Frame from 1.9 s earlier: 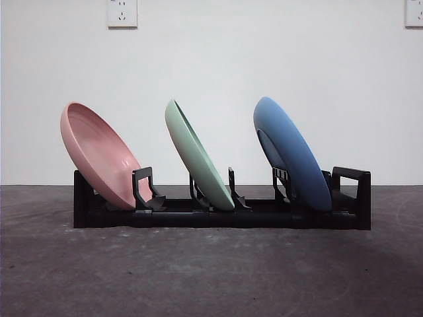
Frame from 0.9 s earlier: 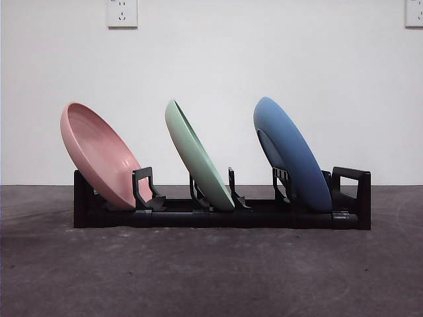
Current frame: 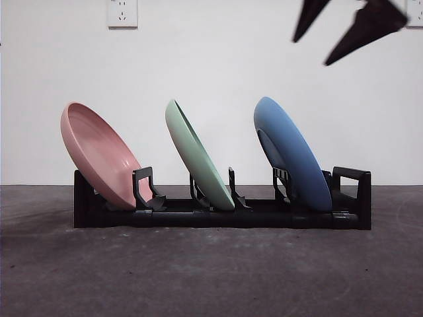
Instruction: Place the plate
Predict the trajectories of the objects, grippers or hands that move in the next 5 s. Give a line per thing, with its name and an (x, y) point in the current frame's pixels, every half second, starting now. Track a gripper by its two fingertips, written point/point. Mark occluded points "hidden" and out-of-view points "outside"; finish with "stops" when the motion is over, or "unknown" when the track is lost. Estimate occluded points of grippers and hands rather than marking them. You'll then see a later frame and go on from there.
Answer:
blue plate: (293, 155) (293, 154) (286, 138) (292, 71) (344, 16) (400, 85) (301, 180) (230, 243) (210, 259) stops
left gripper: outside outside outside outside outside outside outside outside outside (0, 56)/(24, 27) (33, 66)/(72, 44)
right gripper: (294, 42)/(326, 65) (247, 86)/(271, 99) (250, 84)/(263, 88) (255, 32)/(260, 30) outside (390, 33)/(398, 29) (273, 163)/(278, 155) (211, 268)/(220, 250) (167, 235)/(179, 221) outside outside

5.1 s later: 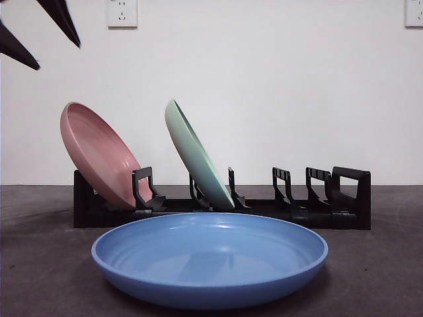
pink plate: (105, 157) (105, 157) (104, 153) (95, 139) (83, 109) (71, 88) (68, 99) (74, 129) (91, 170) (157, 216) (197, 237)
left gripper: (38, 68)/(79, 46) (59, 105)/(98, 102) (67, 106)/(80, 108) (60, 91)/(69, 94) (43, 64)/(51, 68) (20, 45)/(28, 49) (0, 46)/(9, 48) outside outside (68, 201)/(81, 201) (84, 214)/(96, 213)

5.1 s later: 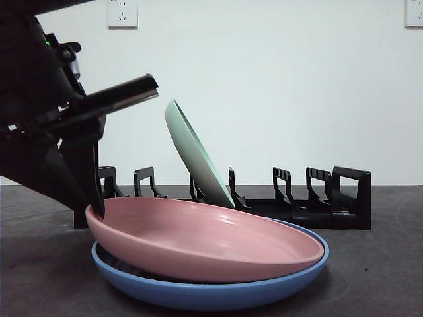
pink plate: (205, 240) (208, 250) stops
green plate: (198, 156) (198, 156) (198, 156) (198, 156) (198, 156) (198, 156) (196, 154) (195, 80) (226, 17) (291, 73) (296, 109)
left gripper: (91, 219)/(102, 219) (33, 227)/(116, 206) outside outside outside outside outside outside outside outside outside
right gripper: outside outside outside (255, 16)/(281, 29) (172, 58)/(194, 76) (160, 94)/(179, 102) (160, 107)/(172, 106) outside outside (330, 98)/(332, 87) (326, 106)/(325, 93)

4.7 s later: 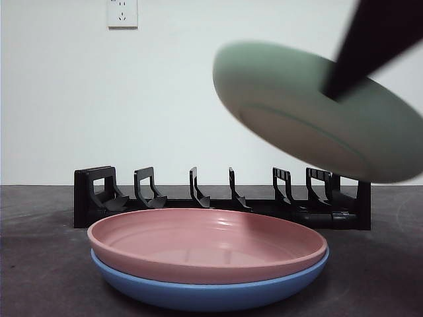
green plate: (320, 112) (279, 109) (188, 179) (197, 220) (206, 234) (210, 237) stops
right gripper: (330, 98)/(332, 87) (322, 112)/(319, 97) (226, 178)/(223, 164) (228, 228)/(222, 212) (186, 157)/(188, 147) (251, 92)/(263, 89) (351, 76)/(359, 76) (377, 76)/(380, 77) stops

